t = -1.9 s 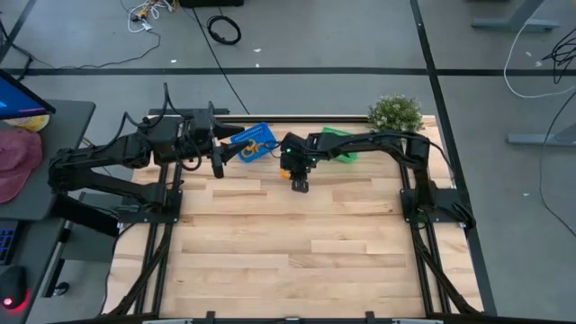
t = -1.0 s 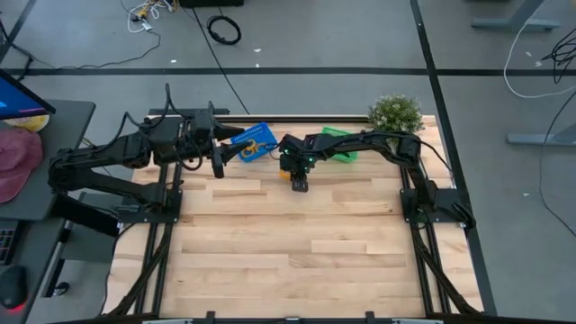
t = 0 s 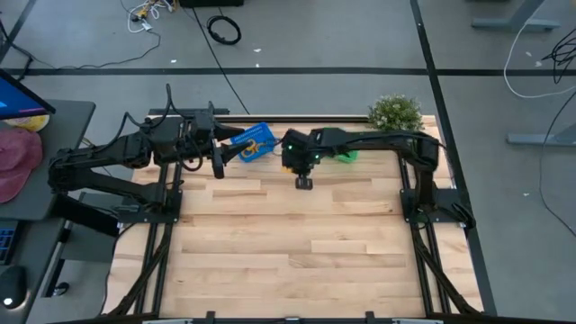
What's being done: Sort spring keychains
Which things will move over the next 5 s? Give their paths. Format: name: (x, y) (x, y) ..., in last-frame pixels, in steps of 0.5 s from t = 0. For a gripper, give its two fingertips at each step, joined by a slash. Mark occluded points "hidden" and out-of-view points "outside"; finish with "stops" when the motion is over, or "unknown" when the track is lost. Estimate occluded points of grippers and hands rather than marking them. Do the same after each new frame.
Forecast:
orange spring keychain: (289, 167) (295, 136) (300, 130) (293, 131) (268, 139) (256, 146) (256, 146) (249, 140) (238, 131) (226, 122) (239, 103)
robot's left gripper: (245, 131)/(249, 144) (245, 131)/(249, 144) (245, 131)/(249, 144) (245, 130)/(249, 143) (247, 131)/(250, 145) (253, 133)/(254, 150) (260, 137)/(260, 146) (259, 140)/(259, 143) (231, 140)/(232, 142) (225, 120)/(226, 121) (239, 98)/(240, 98)
robot's right gripper: (294, 172)/(294, 172) (298, 140)/(298, 139) (296, 138)/(296, 138) (306, 141)/(305, 141) (269, 149)/(269, 148) (266, 152)/(265, 151) (265, 154)/(264, 153) (269, 157)/(266, 153) (303, 158)/(297, 148) (308, 150)/(305, 140) (306, 146)/(304, 136)

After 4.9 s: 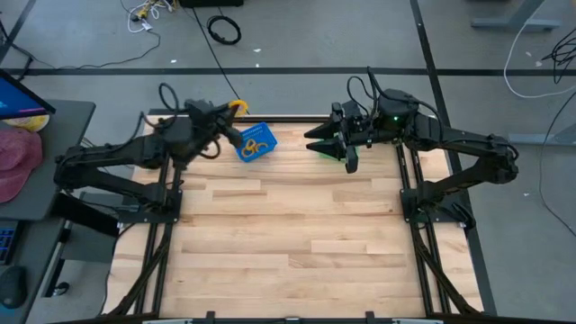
orange spring keychain: (239, 108) (243, 84) (249, 87) (256, 122) (257, 139) (257, 144) stops
robot's left gripper: (236, 101)/(237, 102) (240, 66)/(242, 67) (248, 76)/(249, 77) (252, 118)/(253, 119) (255, 130)/(256, 131) (256, 138)/(257, 140) (256, 137)/(259, 143) (255, 130)/(260, 139) (241, 105)/(246, 112) (247, 95)/(248, 96) (288, 140)/(288, 140)
robot's right gripper: (306, 146)/(304, 136) (306, 146)/(305, 136) (306, 146)/(304, 136) (306, 146)/(304, 137) (301, 149)/(300, 140) (300, 149)/(299, 140) (300, 150)/(299, 141) (300, 150)/(299, 141) (300, 150)/(299, 141) (302, 152)/(300, 143) (335, 146)/(333, 136)

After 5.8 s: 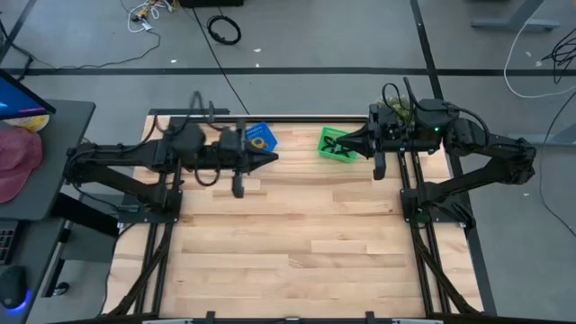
robot's left gripper: (278, 157)/(278, 157) (215, 148)/(215, 148) (184, 154)/(184, 154) (190, 166)/(190, 166) (212, 179)/(212, 179) (225, 191)/(225, 191) stops
robot's right gripper: (336, 141)/(336, 141) (336, 141)/(336, 141) (336, 139)/(336, 139) (336, 138)/(336, 138) (336, 138)/(336, 138) (336, 139)/(336, 139) (343, 141)/(343, 141) (370, 148)/(370, 148) (404, 140)/(404, 140) (407, 146)/(407, 146) (391, 156)/(391, 156)

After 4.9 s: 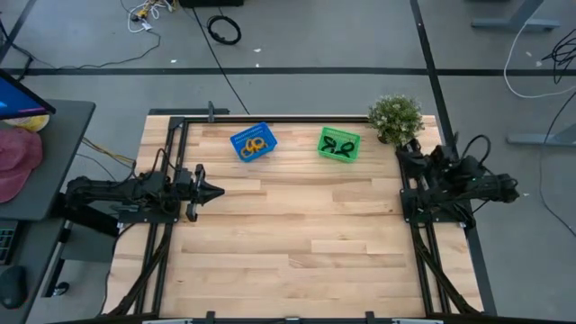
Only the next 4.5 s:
robot's right gripper: (394, 154)/(394, 154) (385, 157)/(385, 157) (362, 179)/(362, 179) (360, 196)/(360, 196) stops

